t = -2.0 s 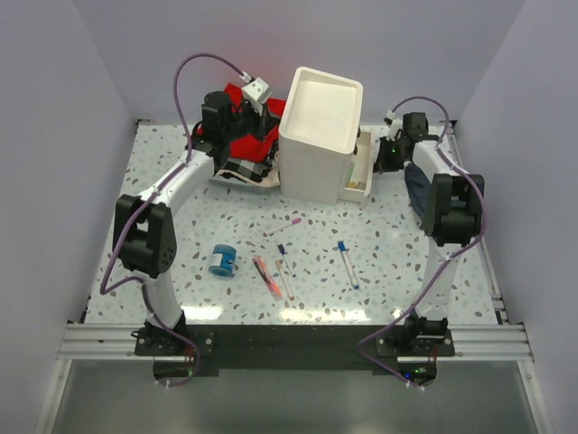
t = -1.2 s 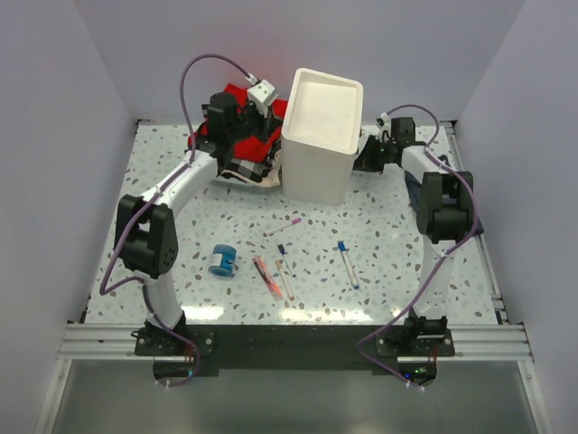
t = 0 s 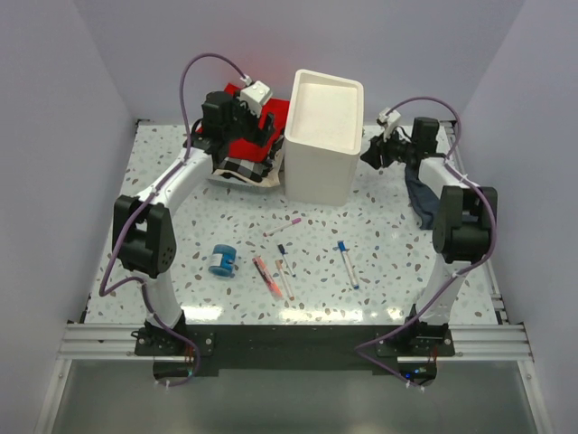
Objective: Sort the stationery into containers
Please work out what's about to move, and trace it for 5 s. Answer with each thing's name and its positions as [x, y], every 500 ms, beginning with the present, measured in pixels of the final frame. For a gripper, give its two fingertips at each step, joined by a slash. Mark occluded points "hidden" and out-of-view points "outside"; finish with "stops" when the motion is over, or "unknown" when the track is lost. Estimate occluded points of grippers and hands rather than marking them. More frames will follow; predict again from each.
robot's left gripper: [256, 115]/[275, 129] [256, 116]/[275, 130] [257, 116]/[276, 131] [256, 114]/[275, 129] [255, 113]/[275, 129] [253, 119]/[273, 136] [258, 123]/[277, 142] [254, 123]/[274, 142] stops
robot's right gripper: [360, 157]/[367, 151] [358, 153]/[362, 148] [357, 150]/[357, 149] [371, 148]/[371, 148] [369, 160]/[382, 149] [360, 164]/[367, 152] [362, 154]/[367, 144] [357, 148]/[361, 138] [356, 150]/[357, 141] [354, 153]/[354, 149] [359, 152]/[359, 152]

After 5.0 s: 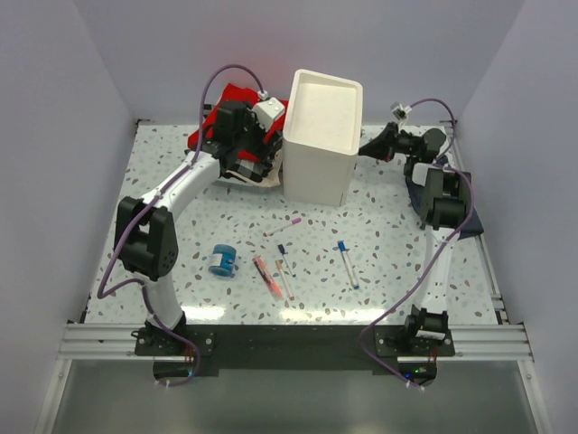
white drawer: hidden [362, 150] [369, 151] stops
robot's left gripper: [253, 126]/[272, 145] [250, 128]/[270, 146] [248, 127]/[269, 145] [246, 128]/[267, 146] [232, 120]/[255, 138] [219, 118]/[245, 137] [171, 131]/[206, 149] [179, 191]/[206, 211] [154, 206]/[184, 219] [104, 202]/[140, 204] [103, 200]/[139, 201]
robot's right gripper: [359, 152]/[359, 152] [390, 150]/[390, 150] [400, 150]/[400, 150] [406, 151]/[407, 145] [396, 147]/[400, 135] [335, 111]/[354, 95] [331, 169]/[358, 145] [361, 203]/[390, 183] [312, 215]/[329, 187] [247, 244]/[252, 212] [225, 264]/[225, 232]

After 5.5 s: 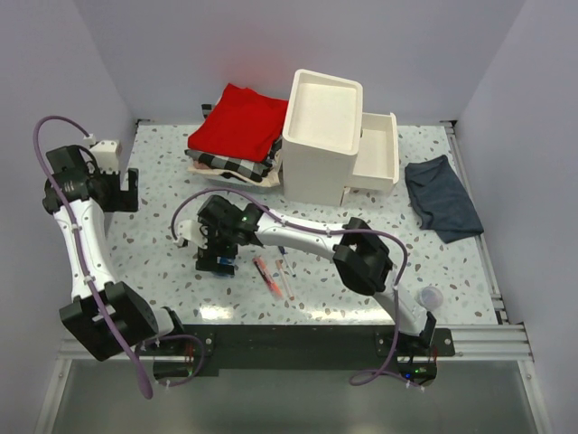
blue jar: [223, 260] [224, 261] [225, 262] [258, 199] [326, 119] [382, 114] [400, 123] [387, 136] [383, 141] [379, 147] [376, 155]
robot's left gripper: [101, 201]/[137, 202] [97, 205]/[133, 209] [86, 195]/[124, 201] [97, 182]/[132, 188] [125, 154]/[158, 168] [138, 137]/[169, 152] [139, 144]/[171, 158] [139, 147]/[171, 159] [141, 149]/[173, 161] [144, 146]/[175, 158] [150, 141]/[181, 154]
robot's right gripper: [218, 272]/[218, 242] [219, 274]/[218, 249] [224, 275]/[221, 252] [226, 229]/[228, 202] [318, 109]/[343, 93] [395, 93]/[424, 93] [390, 118]/[414, 121] [378, 126]/[401, 130] [373, 130]/[395, 133] [370, 132]/[396, 136] [378, 124]/[407, 128]

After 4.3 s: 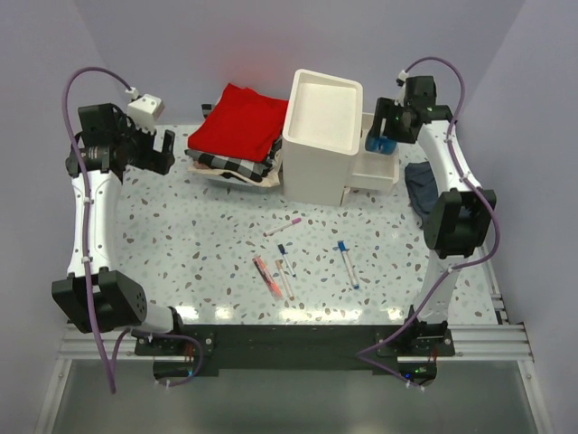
blue jar: [380, 144] [376, 155] [376, 156] [376, 156] [376, 156] [376, 156] [375, 156] [375, 156] [374, 156] hidden hidden
robot's left gripper: [142, 147]/[174, 159] [147, 145]/[178, 157] [154, 146]/[185, 160] [154, 169]/[187, 189] [161, 166]/[191, 183] [200, 101]/[200, 101] [235, 98]/[235, 98] [273, 116]/[273, 116] [279, 120]/[279, 120] [277, 128]/[277, 128] [285, 131]/[285, 131]
robot's right gripper: [371, 135]/[394, 139] [372, 121]/[400, 126] [389, 154]/[421, 157] [399, 193]/[432, 189] [401, 173]/[427, 169] [431, 154]/[431, 154] [426, 169]/[426, 169] [399, 166]/[399, 166] [391, 162]/[391, 162] [372, 157]/[372, 157] [353, 151]/[353, 151]

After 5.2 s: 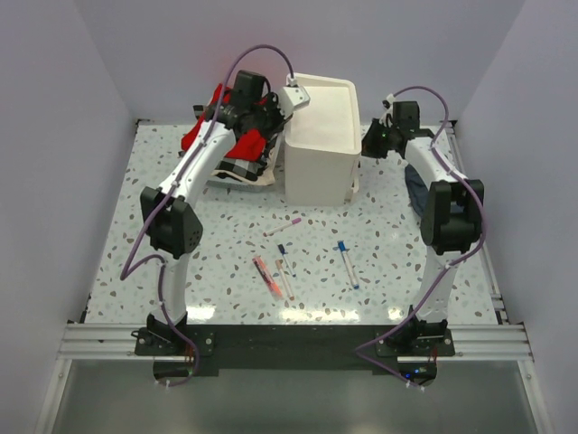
white drawer cabinet: [322, 140] [328, 139] [337, 138] stops
robot's left gripper: [284, 129]/[284, 129] [289, 119]/[289, 119] [304, 115]/[304, 115] [305, 114]/[305, 114] [272, 105]/[287, 121] [235, 77]/[259, 96] [290, 70]/[308, 95] [301, 92]/[316, 114] stops
robot's right gripper: [354, 152]/[354, 152] [359, 148]/[359, 148] [370, 159]/[370, 159] [373, 166]/[373, 166] [405, 159]/[412, 170] [396, 136]/[394, 149] [399, 128]/[395, 141] [395, 126]/[391, 139] [380, 129]/[377, 139] [379, 131]/[378, 136] [391, 137]/[391, 138]

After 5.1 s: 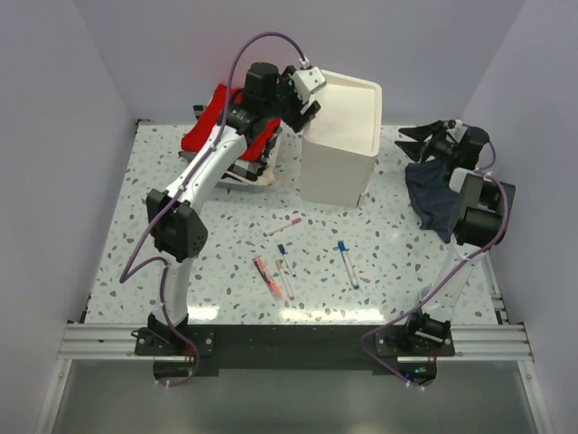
white drawer: hidden hidden hidden [360, 131] [381, 133] [392, 135] stops
robot's left gripper: [300, 94]/[315, 116] [301, 94]/[316, 116] [301, 94]/[316, 116] [302, 93]/[317, 116] [303, 92]/[317, 115] [303, 92]/[318, 115] [302, 90]/[317, 114] [261, 60]/[289, 88] [152, 125]/[191, 141] [134, 171]/[173, 178] [117, 172]/[156, 175]
robot's right gripper: [398, 131]/[395, 142] [390, 130]/[387, 140] [380, 131]/[379, 136] [387, 133]/[387, 133] [410, 132]/[410, 132] [427, 136]/[427, 136] [430, 133]/[427, 141] [433, 157]/[437, 170] [368, 213]/[381, 208] [363, 245]/[379, 238] [347, 259]/[365, 251]

